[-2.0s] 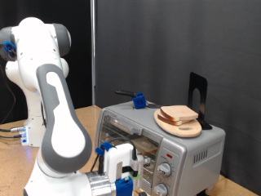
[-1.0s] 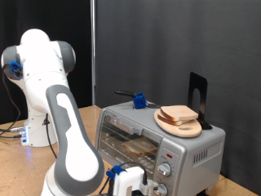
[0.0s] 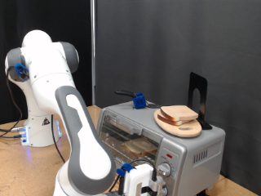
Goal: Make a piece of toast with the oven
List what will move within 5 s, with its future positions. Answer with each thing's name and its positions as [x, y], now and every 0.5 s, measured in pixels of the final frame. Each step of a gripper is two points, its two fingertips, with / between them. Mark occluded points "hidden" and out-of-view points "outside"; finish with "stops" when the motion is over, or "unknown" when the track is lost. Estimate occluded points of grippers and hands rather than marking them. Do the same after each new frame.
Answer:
gripper: outside/[163, 185] outside/[161, 192] outside outside outside outside/[159, 188] outside/[160, 179] outside/[162, 179] outside/[162, 179] outside/[162, 185] outside/[161, 186]

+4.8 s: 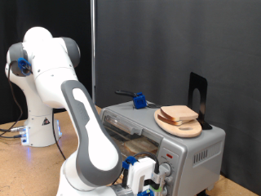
gripper: outside/[162, 186] outside/[161, 186] outside/[159, 187] [156, 194]/[158, 186] outside/[159, 178] outside/[155, 179] outside/[159, 178] outside/[159, 181] outside/[161, 184] outside/[160, 192] outside

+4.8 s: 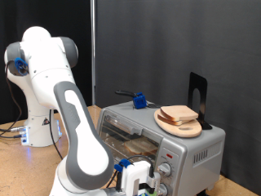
gripper: outside/[160, 194] outside outside/[159, 190] outside/[161, 180] outside/[162, 180] outside/[161, 186] [160, 194]/[160, 191] stops

